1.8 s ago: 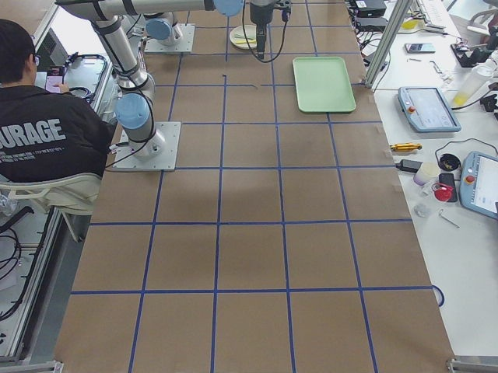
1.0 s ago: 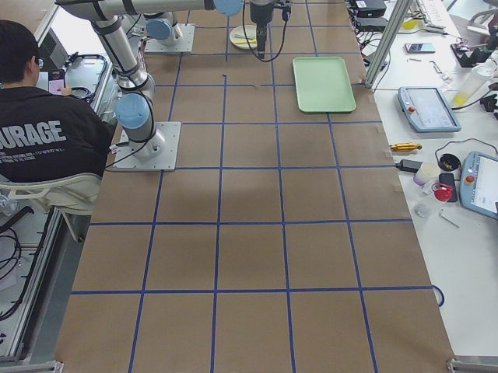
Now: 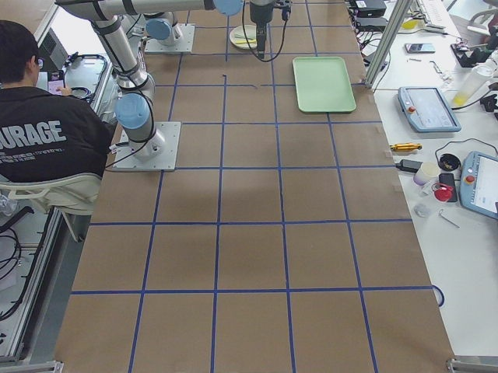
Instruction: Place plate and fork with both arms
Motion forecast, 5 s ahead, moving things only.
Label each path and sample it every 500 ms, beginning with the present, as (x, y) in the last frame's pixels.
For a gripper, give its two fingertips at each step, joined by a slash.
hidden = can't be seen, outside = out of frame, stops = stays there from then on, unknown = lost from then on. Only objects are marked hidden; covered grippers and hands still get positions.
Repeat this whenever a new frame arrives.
white round plate: (247, 37) (247, 37) (247, 37) (247, 37) (247, 37) (250, 37) (255, 37) (274, 36) (294, 45) (314, 61) (320, 71)
yellow plastic fork: (247, 40) (247, 40) (247, 40) (247, 40) (247, 40) (250, 40) (254, 40) (273, 40) (293, 49) (313, 66) (319, 75)
pale green spoon: (244, 36) (244, 36) (244, 36) (244, 36) (244, 36) (248, 36) (252, 36) (270, 36) (290, 44) (309, 60) (315, 70)
robot's left gripper: outside outside outside (252, 7)/(253, 15) (249, 19)/(248, 26) (248, 24)/(248, 27) (253, 25)/(253, 25) (270, 23)/(270, 23) (293, 32)/(293, 33) (309, 50)/(310, 50) (317, 63)/(317, 64)

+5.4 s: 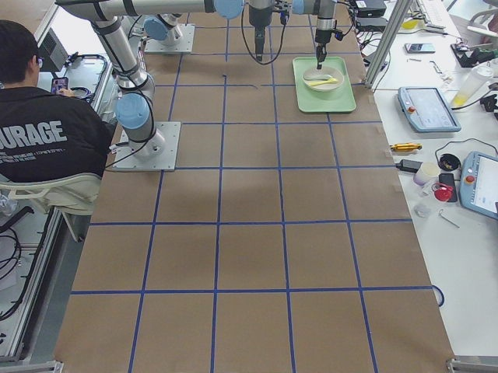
robot's left gripper: (317, 68)/(317, 69) (315, 51)/(317, 55) (291, 19)/(293, 26) outside/(266, 1) outside stops
robot's right gripper: (260, 47)/(258, 62) (260, 47)/(259, 62) (260, 47)/(258, 62) (259, 47)/(258, 62) (261, 49)/(260, 63) (285, 57)/(287, 70) (309, 66)/(310, 80) (316, 76)/(318, 88) (316, 82)/(318, 89) stops

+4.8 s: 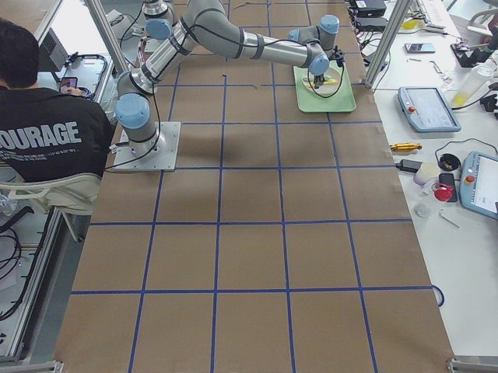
yellow plastic fork: (321, 83) (321, 83) (321, 83) (321, 84) (325, 86) (329, 88) (326, 99) (325, 101) stops
robot's right gripper: (314, 84)/(315, 89) (316, 82)/(317, 87) (314, 82)/(315, 87) (312, 85)/(312, 89) (314, 82)/(315, 85) (321, 90)/(321, 94) (317, 101)/(317, 104) (314, 102)/(314, 107) (308, 88)/(310, 101) (275, 73)/(276, 87) (253, 54)/(253, 69)

